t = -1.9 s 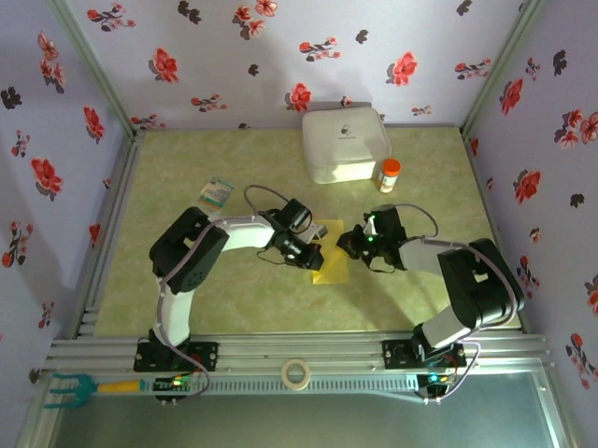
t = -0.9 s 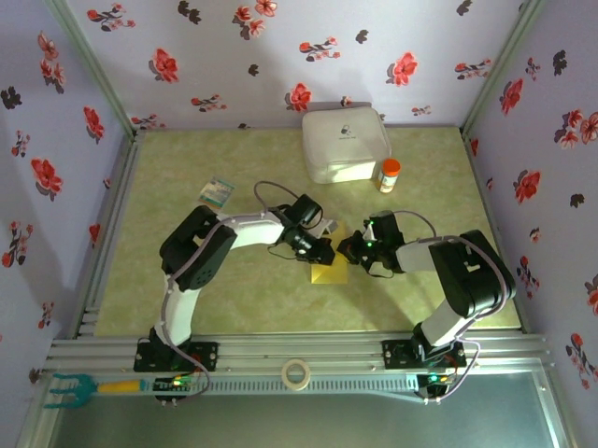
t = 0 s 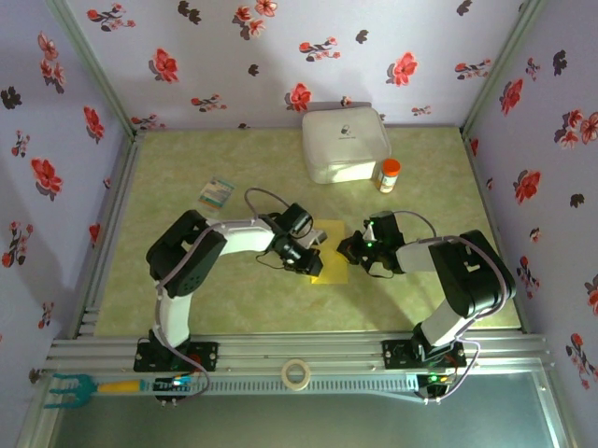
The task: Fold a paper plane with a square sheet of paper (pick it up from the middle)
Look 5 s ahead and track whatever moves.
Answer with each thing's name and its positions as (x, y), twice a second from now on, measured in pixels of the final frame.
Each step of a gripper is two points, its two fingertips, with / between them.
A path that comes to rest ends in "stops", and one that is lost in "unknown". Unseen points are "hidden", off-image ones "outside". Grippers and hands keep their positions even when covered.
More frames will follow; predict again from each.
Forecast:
robot's left gripper: (321, 274)/(322, 274) (318, 258)/(319, 258) (321, 254)/(321, 254) (320, 257)/(320, 257) (320, 257)/(320, 257) (320, 257)/(320, 257) (321, 257)/(321, 257) (320, 257)/(321, 257) (320, 257)/(322, 257) (318, 248)/(321, 249) (303, 238)/(308, 239)
robot's right gripper: (338, 246)/(339, 246) (339, 244)/(340, 245) (348, 246)/(355, 253) (346, 261)/(354, 268) (340, 266)/(348, 273) (332, 257)/(342, 265) (332, 238)/(341, 246) (336, 239)/(342, 244) (340, 241)/(342, 243) (342, 241)/(342, 241) (348, 238)/(348, 238)

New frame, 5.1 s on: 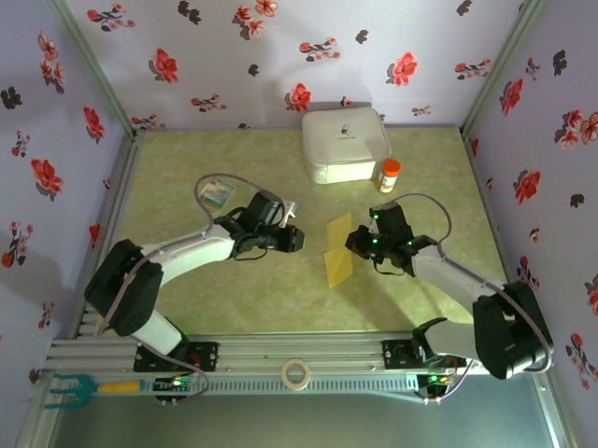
yellow paper sheet: (339, 250) hidden (334, 243) (323, 246) stops
robot's left gripper: (299, 237)/(305, 238) (261, 229)/(280, 231) (218, 230)/(249, 228) (204, 236)/(235, 230) (250, 233)/(269, 230) (288, 238)/(300, 236) (300, 243)/(310, 240) (306, 248)/(314, 245) (309, 247)/(316, 244) (311, 248)/(316, 245) (314, 244)/(314, 244)
robot's right gripper: (348, 237)/(348, 238) (365, 228)/(366, 228) (345, 229)/(345, 229) (304, 239)/(311, 237) (335, 229)/(344, 232) (337, 243)/(337, 243) stops

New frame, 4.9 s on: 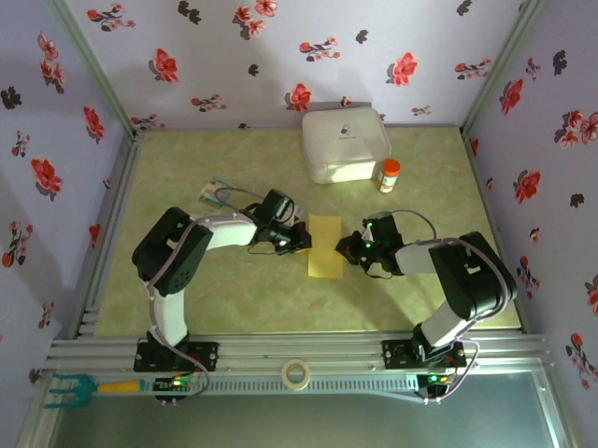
yellow paper sheet: (325, 246) (325, 246) (321, 247) (319, 247) (318, 247) (317, 246) (316, 246) (316, 246) (315, 250) (313, 254) (311, 259)
robot's left gripper: (314, 245)/(314, 245) (314, 243)/(314, 243) (309, 245)/(309, 245) (307, 244)/(307, 244) (306, 245)/(306, 245) (306, 244)/(306, 244) (305, 245)/(305, 245) (305, 244)/(305, 244) (292, 237)/(300, 233) (286, 229)/(292, 226) (303, 224)/(304, 224)
robot's right gripper: (337, 245)/(338, 246) (342, 245)/(350, 251) (344, 239)/(355, 242) (303, 278)/(315, 265) (303, 275)/(313, 262) (307, 271)/(314, 262) (309, 266)/(312, 262) (312, 264)/(312, 264) (313, 261)/(313, 261) (302, 268)/(303, 268) (302, 275)/(302, 275)

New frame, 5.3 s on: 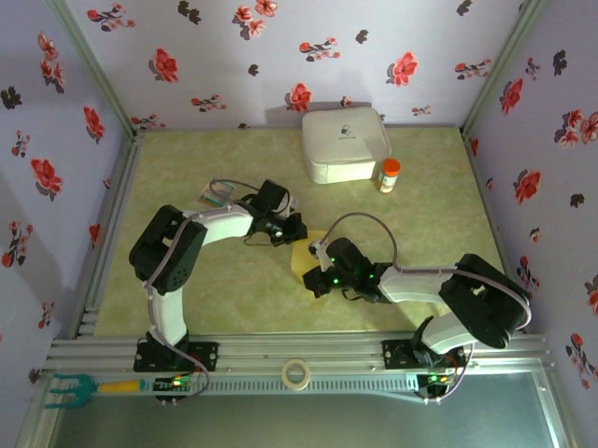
robot's left gripper: (309, 236)/(309, 236) (310, 243)/(310, 243) (310, 243)/(310, 243) (310, 243)/(310, 243) (310, 243)/(310, 243) (310, 243)/(310, 243) (310, 243)/(310, 243) (310, 243)/(310, 243) (310, 243)/(310, 243) (307, 229)/(309, 228) (313, 250)/(313, 250)
robot's right gripper: (302, 273)/(303, 273) (305, 271)/(305, 271) (314, 264)/(314, 264) (317, 263)/(318, 263) stops

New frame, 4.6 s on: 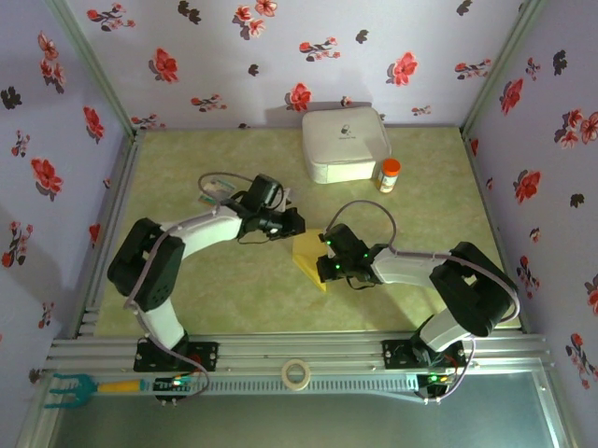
robot's left gripper: (306, 229)/(308, 228) (313, 251)/(314, 251) (313, 255)/(313, 255) (312, 257)/(312, 257) (312, 256)/(312, 256) (310, 263)/(310, 263) stops
robot's right gripper: (320, 263)/(321, 262) (320, 262)/(321, 262) (320, 262)/(321, 262) (320, 262)/(321, 262) (320, 262)/(321, 262) (320, 262)/(321, 262) (317, 258)/(329, 257) (308, 263)/(308, 263) (302, 269)/(303, 269) (307, 272)/(307, 272) (309, 273)/(310, 273)

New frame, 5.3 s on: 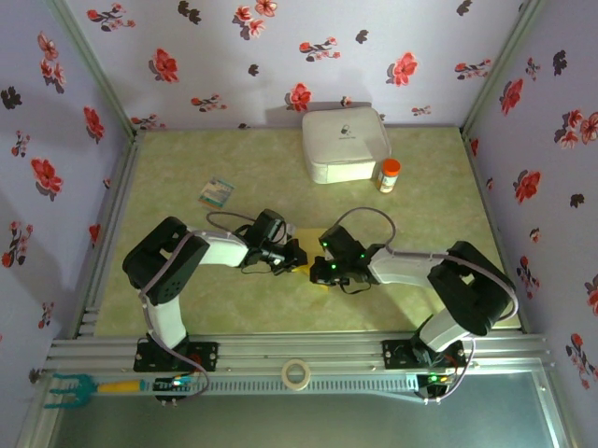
robot's left gripper: (310, 263)/(310, 263) (312, 262)/(312, 262) (312, 262)/(312, 262) (312, 262)/(312, 262) (312, 262)/(312, 262) (312, 262)/(312, 262) (312, 262)/(312, 262) (311, 258)/(311, 258) (311, 261)/(311, 261) (298, 250)/(298, 250) (301, 246)/(301, 246)
robot's right gripper: (311, 272)/(312, 272) (315, 274)/(315, 274) (323, 281)/(324, 281) (326, 278)/(326, 278) (318, 279)/(318, 279) (330, 284)/(330, 284) (315, 268)/(316, 268) stops

